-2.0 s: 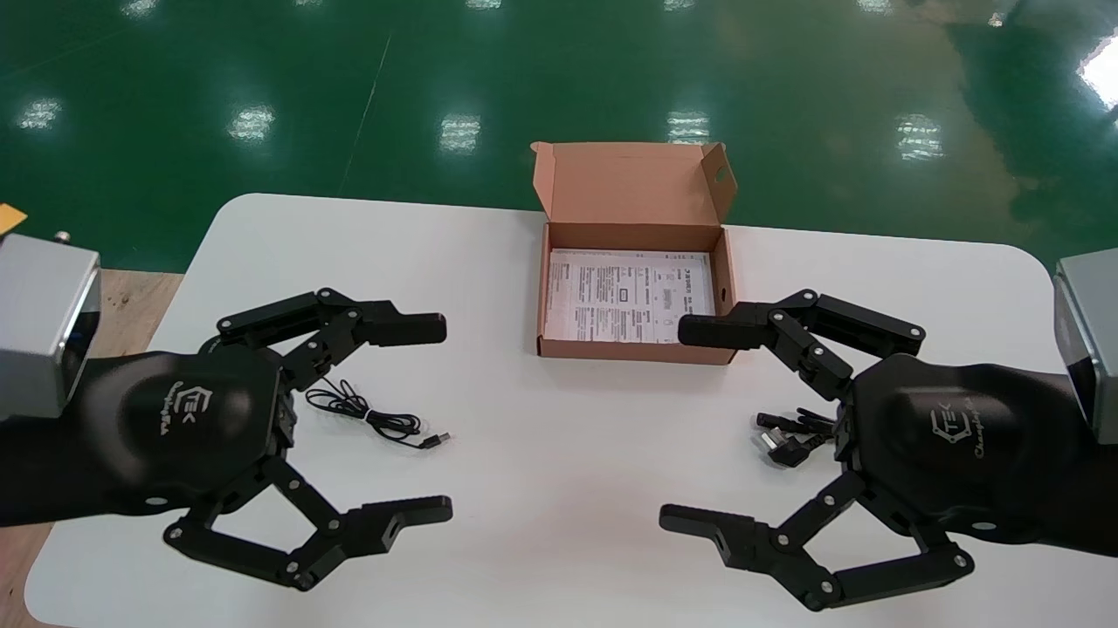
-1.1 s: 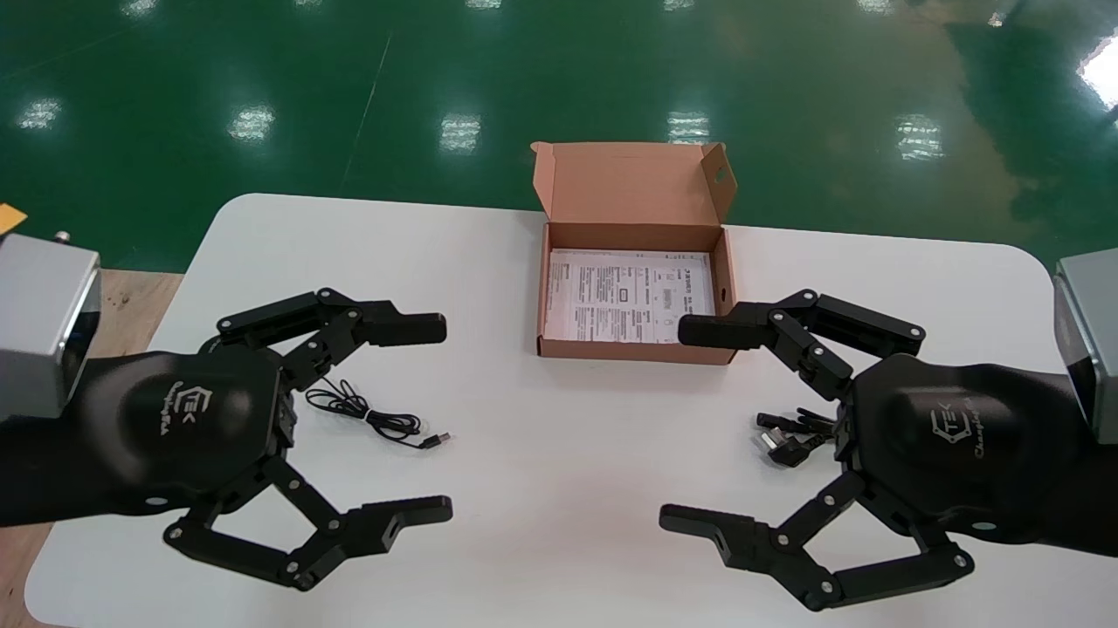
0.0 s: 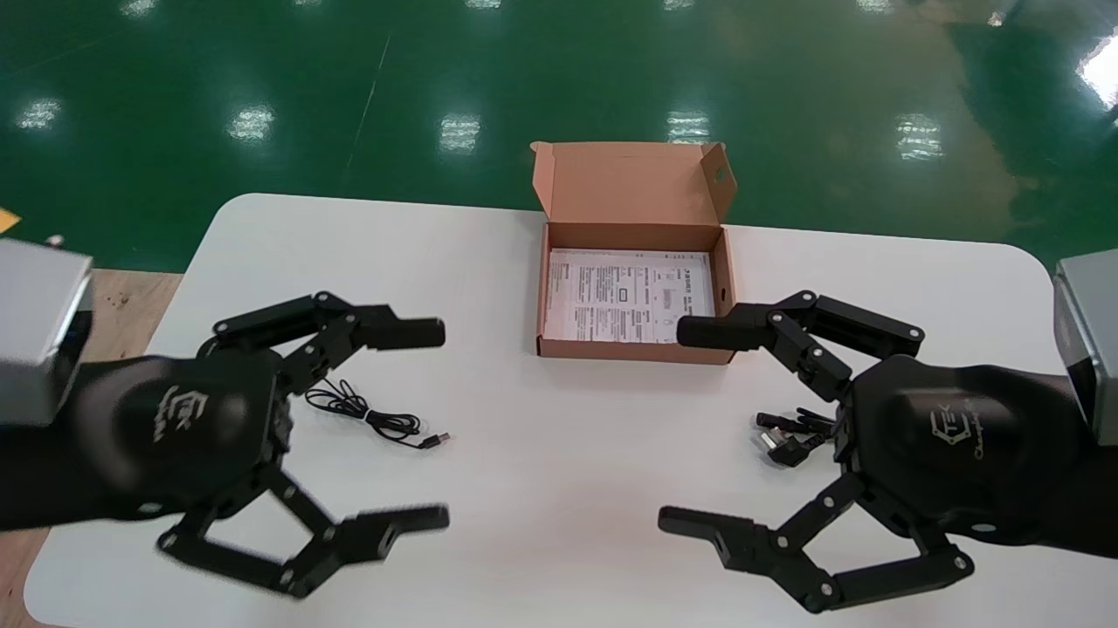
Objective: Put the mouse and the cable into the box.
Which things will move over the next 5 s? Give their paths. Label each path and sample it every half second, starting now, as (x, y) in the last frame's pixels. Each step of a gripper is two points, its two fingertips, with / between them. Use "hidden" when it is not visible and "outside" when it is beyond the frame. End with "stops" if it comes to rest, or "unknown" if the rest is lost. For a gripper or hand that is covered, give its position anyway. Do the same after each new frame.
black power cable: (852, 441) (852, 441) (852, 441) (852, 441) (852, 441) (852, 441) (852, 441) (833, 422) (734, 342) (635, 262) (620, 271)
robot's left gripper: (445, 554)/(451, 403) (409, 502)/(430, 407) (344, 479)/(379, 409) (338, 459)/(371, 395) (340, 451)/(370, 388) (346, 447)/(371, 395) (357, 435)/(369, 409) (359, 346)/(362, 337) outside outside outside
robot's right gripper: (711, 506)/(720, 364) (821, 521)/(818, 414) (864, 483)/(854, 401) (873, 461)/(865, 387) (872, 457)/(864, 386) (866, 450)/(860, 392) (859, 436)/(856, 406) (855, 352)/(855, 343) (710, 185)/(710, 177) (626, 218)/(626, 211) (638, 255)/(638, 248)

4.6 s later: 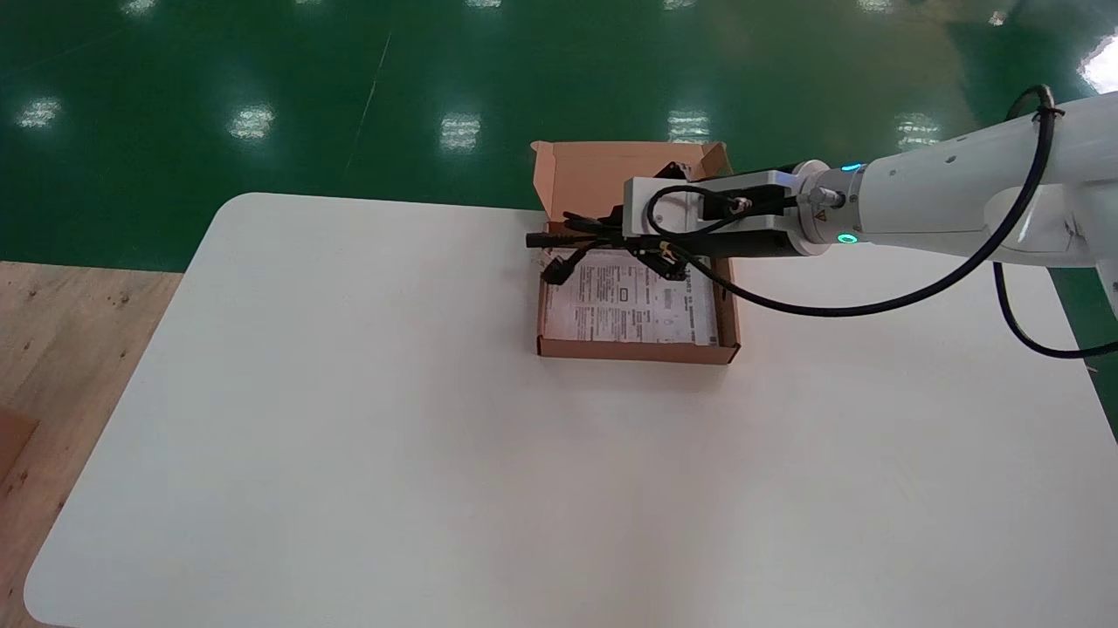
black wired mouse: hidden hidden hidden (491, 42) (688, 251) (661, 301) (639, 317) stops
black power cable: (615, 246) (622, 277) (628, 302) stops
robot's left gripper: outside outside outside outside (712, 125)/(713, 116) (717, 248)/(717, 241) (642, 253)/(640, 247) (631, 242)/(628, 234) (643, 274)/(633, 248) (635, 306)/(608, 251) (578, 339)/(548, 257)
robot's right gripper: (629, 225)/(629, 218) (637, 263)/(637, 256) (638, 275)/(638, 266) (802, 179)/(808, 149) outside outside outside outside outside (945, 281)/(971, 193) (804, 322)/(828, 231)

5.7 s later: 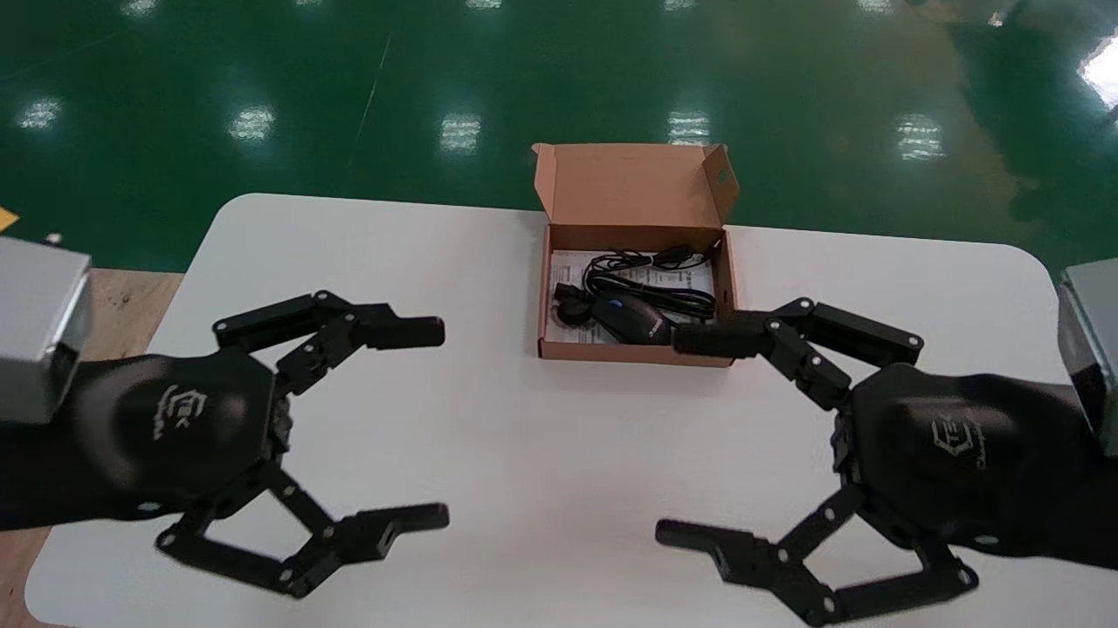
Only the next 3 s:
robot's left gripper: (440, 494)/(436, 351) (421, 524)/(422, 371) (428, 512)/(427, 363) stops
robot's right gripper: (690, 475)/(702, 337) (686, 500)/(695, 352) (688, 489)/(698, 345) stops

